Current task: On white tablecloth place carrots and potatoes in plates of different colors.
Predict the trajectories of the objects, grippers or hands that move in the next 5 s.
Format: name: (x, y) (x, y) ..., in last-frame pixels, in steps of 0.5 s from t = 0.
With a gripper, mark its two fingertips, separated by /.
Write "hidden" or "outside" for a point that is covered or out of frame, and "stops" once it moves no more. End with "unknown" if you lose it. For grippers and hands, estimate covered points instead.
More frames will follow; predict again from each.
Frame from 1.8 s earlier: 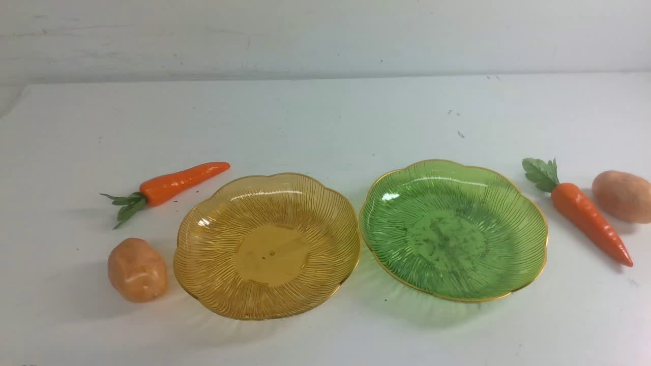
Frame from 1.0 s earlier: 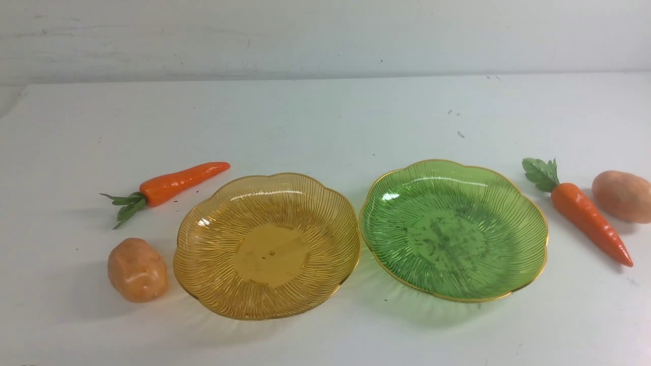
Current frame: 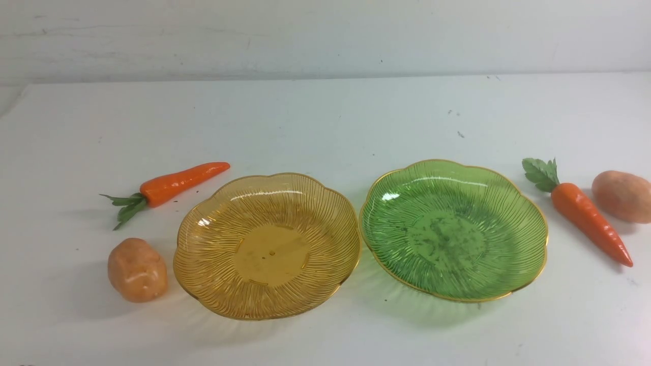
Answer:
orange carrot with broad leaves: (581, 210) (581, 210) (581, 210) (581, 210) (581, 210) (563, 183) (515, 165) (463, 214) (431, 243) stops
smooth brown potato: (624, 196) (624, 196) (624, 196) (624, 196) (624, 196) hidden (624, 196) (624, 196) (624, 196) (624, 196) (613, 137)
robot's left gripper: outside outside (74, 307)/(74, 307) (108, 359)/(108, 359) (108, 361)/(108, 361) (108, 365)/(109, 365) outside/(112, 365) outside/(117, 365) outside/(111, 365) outside outside/(14, 285)
robot's right gripper: outside outside (632, 272)/(634, 272) (583, 228)/(621, 223) (583, 249)/(601, 246) (529, 192)/(548, 192) (447, 240)/(472, 233) (590, 167)/(595, 165) (610, 192)/outside (608, 200)/(644, 199) (335, 192)/(364, 183)

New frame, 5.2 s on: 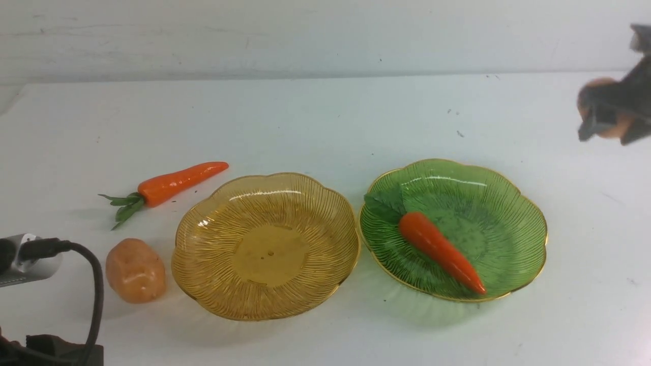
smooth brown potato: (607, 108) (456, 175) (305, 243) (299, 242) stops
lumpy tan potato: (137, 270) (137, 270) (137, 270) (137, 270) (138, 269) (141, 264) (143, 198) (236, 244) (236, 263) stops
robot's left gripper: outside/(15, 278) (1, 259)/(54, 249) (93, 249)/(140, 238) (127, 273)/(173, 256) (112, 186)/(147, 177) (230, 236)/(263, 235) (223, 235)/(269, 233) (179, 149)/(190, 151) (173, 146)/(194, 156) (177, 182)/(195, 192) (332, 84)/(349, 83)
robot's right gripper: (298, 258)/(324, 238) (298, 189)/(324, 166) (517, 196)/(517, 196) outside outside stops

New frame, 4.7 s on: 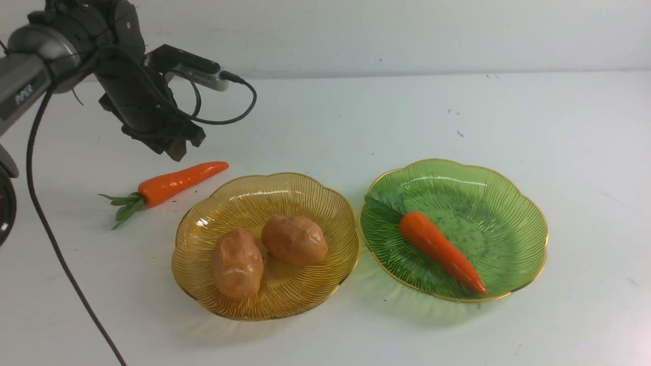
orange carrot with narrow leaves: (169, 188) (169, 188) (297, 190) (438, 197) (496, 260) stops
robot's left gripper: (168, 122)/(183, 129) (425, 172)/(447, 175) (467, 205)/(514, 220) (458, 71)/(465, 72) (458, 68)/(458, 68) (457, 68)/(457, 68) (452, 79)/(453, 79) (324, 103)/(325, 103) (205, 158)/(205, 159) (93, 283)/(93, 283) outside

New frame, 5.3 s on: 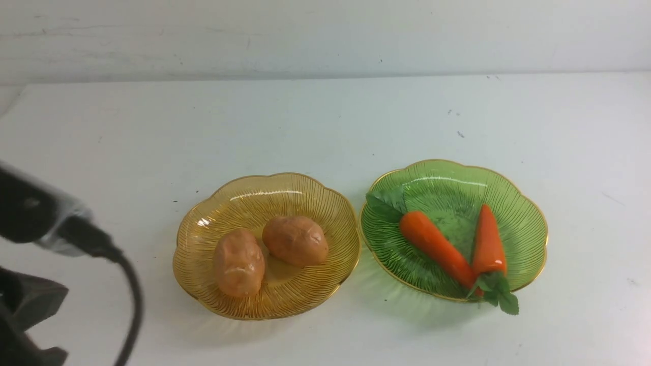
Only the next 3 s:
robot's left gripper: (30, 296)/(30, 297) (87, 365)/(88, 365) outside outside stops

